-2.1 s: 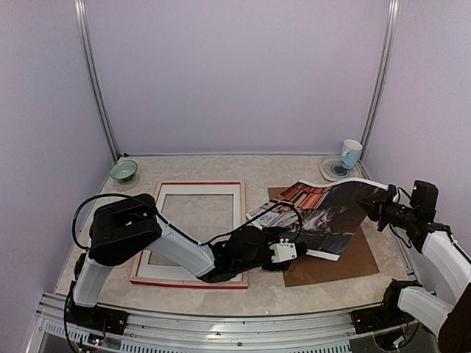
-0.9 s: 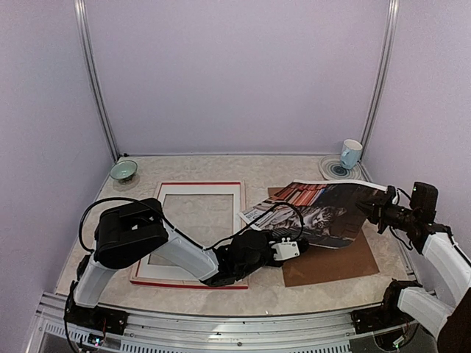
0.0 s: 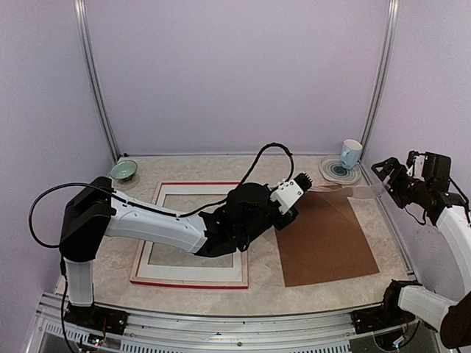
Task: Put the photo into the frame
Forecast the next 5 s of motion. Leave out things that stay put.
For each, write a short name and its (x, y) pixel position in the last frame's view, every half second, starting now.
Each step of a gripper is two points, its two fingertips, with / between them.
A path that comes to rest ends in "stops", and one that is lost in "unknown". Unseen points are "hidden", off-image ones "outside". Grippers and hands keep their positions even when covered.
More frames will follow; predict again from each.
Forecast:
photo print with white back: (321, 193) (319, 149) (269, 144) (228, 193) (232, 224) stops
robot's left gripper: (296, 191)/(296, 191) (281, 138)/(281, 138) (230, 144)/(231, 144) (188, 189)/(190, 188) (183, 201)/(187, 197) (191, 221)/(207, 212) (207, 221)/(225, 215) (196, 206)/(215, 201) (192, 204)/(212, 198) (190, 207)/(209, 202) (186, 209)/(206, 203)
robot's right gripper: (373, 166)/(388, 187) (391, 160)/(406, 183) (381, 149)/(393, 171) (362, 150)/(375, 170) (339, 151)/(353, 168) (281, 182)/(297, 192) (281, 205)/(302, 210) (273, 211)/(300, 205) (274, 220)/(300, 210) stops

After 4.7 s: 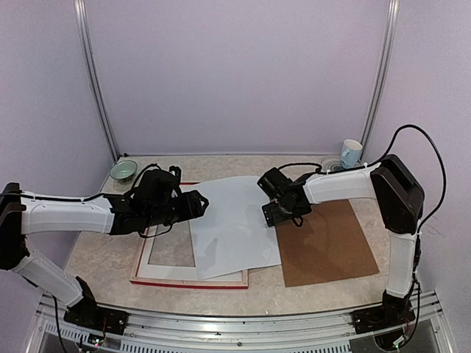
photo print with white back: (232, 224) (235, 222) (247, 223) stops
brown backing board: (319, 234) (323, 232) (333, 233) stops
robot's left gripper: (188, 208)/(207, 202) (185, 210)/(205, 205) (188, 211)/(207, 205) (206, 216)/(224, 209) (202, 223)/(219, 215) (203, 227)/(220, 218) (204, 229)/(218, 219) (207, 229)/(219, 218) (208, 229)/(216, 219) (212, 222)/(215, 218) (214, 221)/(214, 221)
robot's right gripper: (272, 217)/(298, 208) (278, 215)/(304, 207) (287, 216)/(313, 211) stops

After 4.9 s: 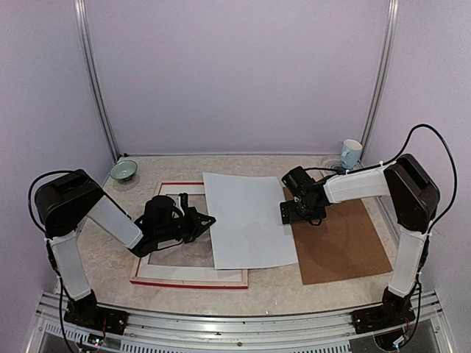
photo print with white back: (249, 221) (243, 221) (236, 222) (226, 225) (215, 228) (208, 230) (203, 230) (199, 230) (196, 229) stops
robot's left gripper: (214, 221)/(214, 220) (206, 211)/(206, 211) (198, 215)/(198, 215) (183, 218)/(183, 217) (171, 217)/(171, 217) (166, 223)/(166, 223) (161, 219)/(162, 219) (159, 219)/(159, 219) (157, 218)/(157, 217) stops
robot's right gripper: (287, 216)/(313, 213) (289, 216)/(315, 213) (278, 201)/(304, 199) (259, 203)/(280, 205) (259, 205)/(280, 207) (261, 209)/(282, 210) (264, 212)/(286, 212) (266, 213)/(287, 213) stops

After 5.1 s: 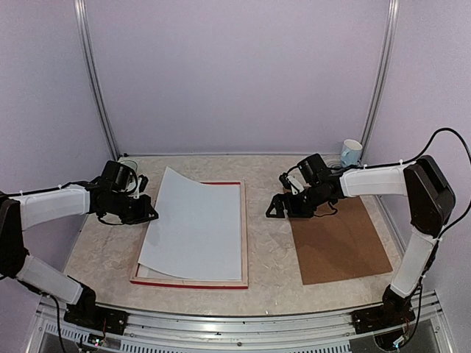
photo print with white back: (195, 229) (195, 230) (194, 230) (195, 231) (195, 231) (195, 231) (195, 231) (198, 230) (206, 230) (219, 229) (219, 229)
red-edged wooden picture frame: (194, 232) (194, 232) (194, 232) (194, 232) (194, 232) (194, 232) (194, 232) (197, 232) (206, 231) (218, 231) (219, 231)
robot's left gripper: (156, 216)/(157, 216) (156, 217)/(159, 216) (151, 218)/(161, 215) (147, 218)/(162, 214) (143, 218)/(166, 212) (138, 210)/(162, 203) (130, 217)/(153, 205) (143, 227)/(166, 216) (158, 226)/(180, 216) (166, 221)/(189, 211) (162, 202)/(187, 192)
robot's right gripper: (268, 214)/(289, 215) (268, 214)/(288, 215) (268, 214)/(288, 215) (267, 214)/(288, 215) (267, 214)/(288, 215) (269, 213)/(289, 214) (268, 213)/(289, 214) (290, 208)/(310, 214) (335, 195)/(354, 209) (356, 200)/(374, 216) (360, 208)/(378, 224)

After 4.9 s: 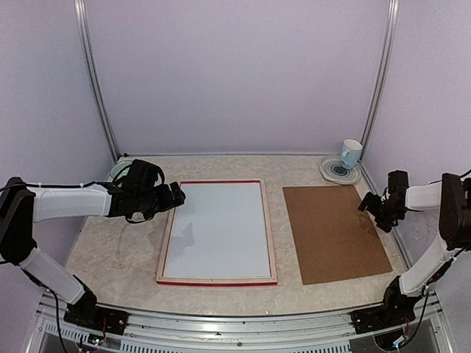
brown backing board: (333, 233) (333, 233) (333, 233) (333, 233) (332, 232) (331, 228) (329, 225) (330, 214) (327, 208) (322, 205) (311, 203)
robot's left gripper: (160, 207)/(184, 197) (235, 185)/(262, 176) (278, 208)/(304, 202) (287, 229)/(313, 224) (286, 232)/(312, 227) (287, 232)/(312, 225) (284, 230)/(309, 222) (285, 230)/(309, 222) (285, 230)/(309, 222) (279, 229)/(303, 220) (274, 211)/(298, 200)
robot's right gripper: (360, 207)/(378, 223) (360, 208)/(378, 224) (359, 208)/(376, 224) (357, 207)/(375, 223) (355, 207)/(371, 223) (353, 207)/(369, 222) (354, 196)/(370, 212) (355, 166)/(365, 183) (353, 158)/(354, 178) (349, 152)/(346, 173) (338, 148)/(333, 169)

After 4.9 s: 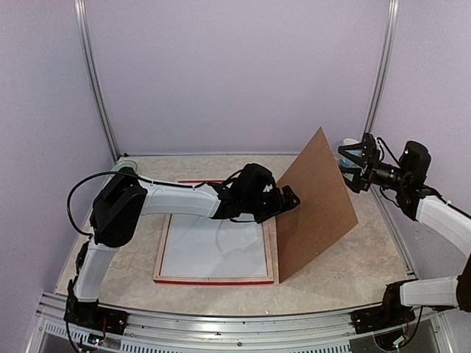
brown backing board: (312, 203) (304, 200) (294, 198) (286, 198) (278, 198) (274, 198) (264, 200) (256, 202) (250, 205) (249, 206) (246, 210)
robot's left gripper: (275, 213)/(299, 202) (266, 195)/(287, 181) (258, 180)/(279, 164) (250, 174)/(269, 157) (249, 169)/(266, 152) (250, 168)/(266, 151) (248, 163)/(263, 145) (243, 169)/(259, 151) (229, 174)/(242, 162) (227, 178)/(237, 170) (219, 187)/(229, 180)
robot's right gripper: (339, 149)/(334, 171) (326, 145)/(321, 166) (308, 146)/(302, 165) (296, 160)/(289, 178) (287, 185)/(282, 202) (278, 216)/(281, 231) stops

